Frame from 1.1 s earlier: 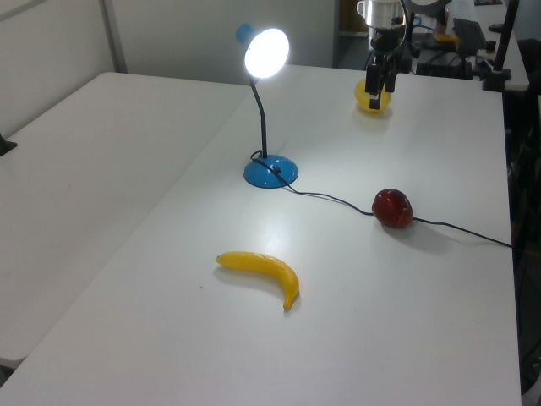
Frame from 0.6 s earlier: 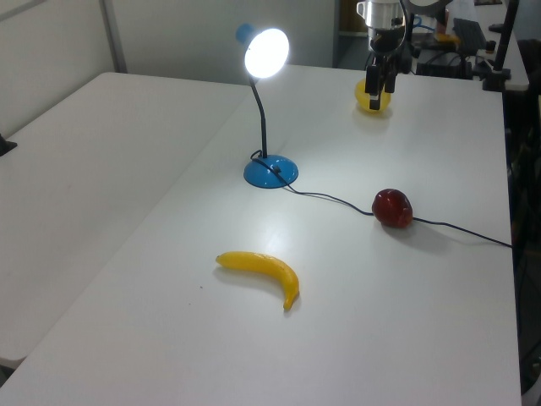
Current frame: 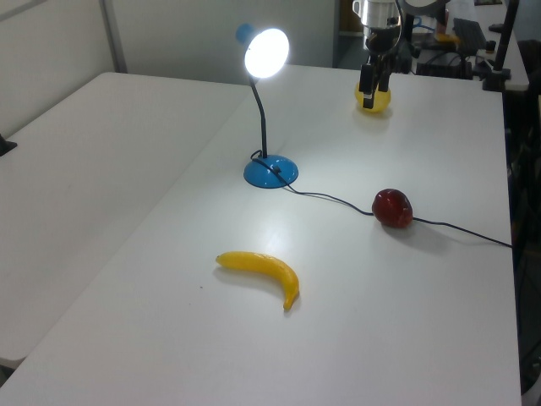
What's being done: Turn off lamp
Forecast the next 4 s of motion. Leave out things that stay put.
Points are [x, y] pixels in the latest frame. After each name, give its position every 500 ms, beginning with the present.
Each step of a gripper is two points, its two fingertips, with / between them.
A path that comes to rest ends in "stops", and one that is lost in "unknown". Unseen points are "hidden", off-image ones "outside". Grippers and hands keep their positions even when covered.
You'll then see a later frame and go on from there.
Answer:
robot gripper: [368, 107]/[383, 90] [366, 108]/[374, 101] [349, 110]/[352, 109] [308, 136]/[310, 134] [286, 158]/[288, 156] [282, 164]/[284, 163] [279, 169]/[281, 167] [278, 172]/[281, 170] [284, 162]/[287, 161]

